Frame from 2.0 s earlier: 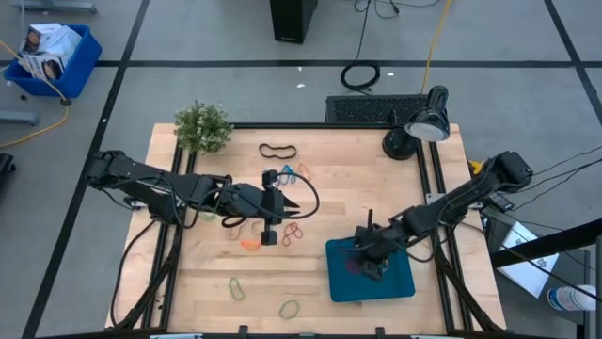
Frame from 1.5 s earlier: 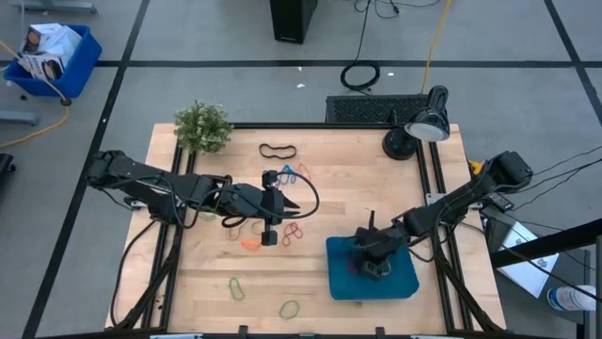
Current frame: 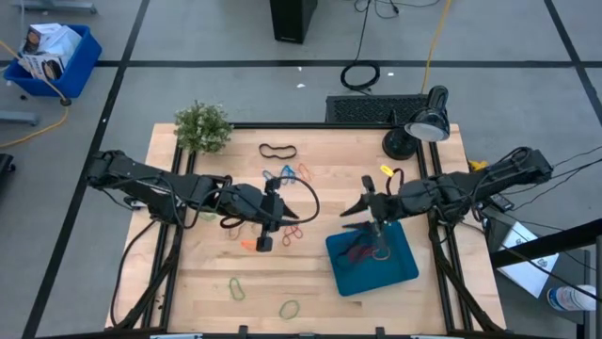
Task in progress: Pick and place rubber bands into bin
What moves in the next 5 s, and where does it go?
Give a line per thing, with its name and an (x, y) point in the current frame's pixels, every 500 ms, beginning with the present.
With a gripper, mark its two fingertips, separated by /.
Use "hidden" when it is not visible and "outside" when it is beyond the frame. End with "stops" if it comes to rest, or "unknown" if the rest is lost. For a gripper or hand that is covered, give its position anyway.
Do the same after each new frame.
green rubber band: (290, 310) (290, 310) (290, 310) (290, 310) hidden hidden hidden hidden hidden hidden (324, 261)
robot's left gripper: (299, 218)/(299, 223) (299, 217)/(296, 229) (290, 232)/(287, 247) (282, 260)/(279, 273) (292, 284)/(289, 297) (295, 290)/(292, 303) (296, 294)/(293, 306) (295, 294)/(293, 306) (294, 300)/(294, 301) (294, 300)/(294, 301) (308, 271)/(308, 272)
robot's right gripper: (342, 227)/(340, 217) (331, 206)/(331, 198) (332, 201)/(332, 192) (335, 202)/(335, 193) (337, 213)/(337, 205) (336, 213)/(336, 205) (336, 213)/(336, 205) (336, 213)/(336, 205) (336, 213)/(336, 205) (336, 213)/(336, 204) (343, 220)/(342, 212)

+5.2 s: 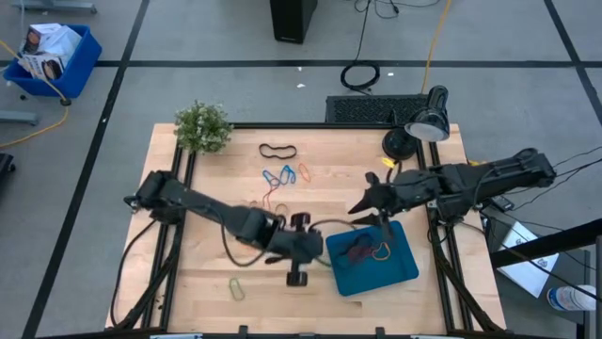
green rubber band: (324, 261) (333, 240) (336, 236) (338, 234) (339, 233) (339, 232) (340, 229) (341, 226) (344, 228) (350, 234) (358, 245)
robot's left gripper: (319, 254)/(319, 254) (334, 228)/(334, 229) (339, 224)/(339, 224) (339, 222)/(339, 222) (340, 221)/(340, 222) (341, 221)/(341, 222) (342, 221)/(342, 222) (343, 220)/(343, 223) (342, 220)/(342, 223) (334, 227)/(334, 230) (335, 229)/(335, 232)
robot's right gripper: (350, 223)/(349, 215) (352, 241)/(349, 232) (340, 230)/(340, 224) (340, 229)/(340, 226) (341, 236)/(341, 230) (342, 237)/(342, 227) (339, 236)/(339, 225) (338, 233)/(338, 227) (341, 231)/(341, 230) (348, 234)/(348, 234) (361, 250)/(361, 250)

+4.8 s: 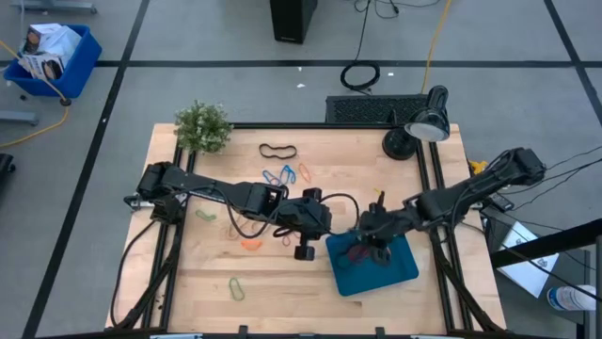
green rubber band: (356, 239) (362, 253) (364, 258) stops
robot's left gripper: (331, 229)/(330, 232) (337, 235)/(337, 238) (334, 244)/(334, 247) (317, 243)/(317, 246) (289, 223)/(289, 226) (268, 217)/(268, 219) (272, 215)/(272, 218) (271, 213)/(272, 222) (259, 235)/(258, 244) (235, 265)/(234, 273) (236, 273)/(235, 281)
robot's right gripper: (358, 245)/(358, 245) (364, 253)/(364, 253) (362, 258)/(362, 251) (358, 250)/(355, 240) (350, 223)/(348, 212) (332, 210)/(332, 199) (327, 200)/(327, 189) stops

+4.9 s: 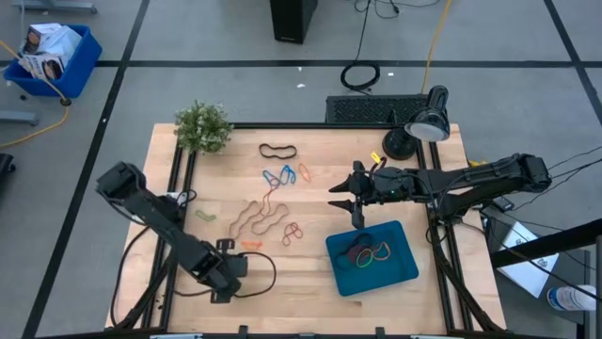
light green rubber band: hidden hidden hidden hidden (264, 277) (286, 256) (302, 233) (307, 221) (305, 219) (306, 214) (309, 210)
robot's left gripper: (235, 271)/(234, 279) (234, 276)/(233, 284) (234, 275)/(234, 280) (232, 283)/(232, 283) (258, 273)/(258, 274) (294, 246)/(294, 246) (305, 220)/(305, 220) (308, 209)/(308, 210) (308, 207)/(308, 207) (309, 199)/(309, 201) (310, 196)/(310, 196)
robot's right gripper: (328, 202)/(329, 192) (328, 202)/(329, 192) (328, 202)/(329, 192) (328, 202)/(329, 192) (327, 201)/(327, 190) (328, 211)/(327, 200) (330, 226)/(326, 216) (320, 224)/(317, 214) (310, 227)/(307, 218) stops

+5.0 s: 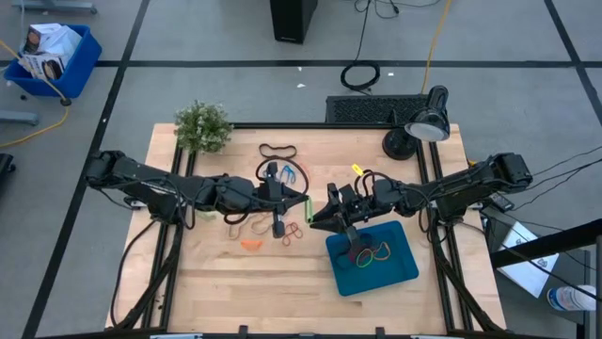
light green rubber band: (309, 210) (314, 218) (320, 226) (340, 250) (356, 248) stops
robot's left gripper: (310, 196)/(310, 196) (309, 193)/(310, 201) (303, 206)/(304, 216) (292, 232)/(290, 242) (292, 229)/(291, 239) (293, 228)/(291, 238) (294, 222)/(293, 232) (294, 222)/(293, 232) (293, 222)/(292, 232) (291, 218)/(290, 227) (297, 212)/(296, 221)
robot's right gripper: (310, 225)/(309, 221) (309, 223)/(309, 223) (315, 227)/(315, 227) (335, 247)/(335, 247) (352, 245)/(352, 245) (366, 245)/(366, 245) (360, 249)/(361, 247) (353, 248)/(354, 241) (352, 225)/(348, 215) (353, 204)/(352, 194) (346, 207)/(345, 197)

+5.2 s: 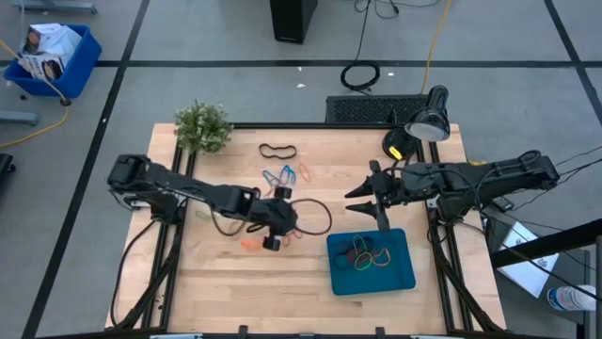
robot's left gripper: (298, 218)/(296, 226) (299, 222)/(296, 229) (298, 221)/(295, 229) (297, 222)/(294, 230) (295, 228)/(295, 228) (296, 227)/(295, 229) (294, 228)/(293, 233) (291, 228)/(290, 233) (290, 229)/(290, 230) (291, 230)/(291, 230) (297, 224)/(297, 224)

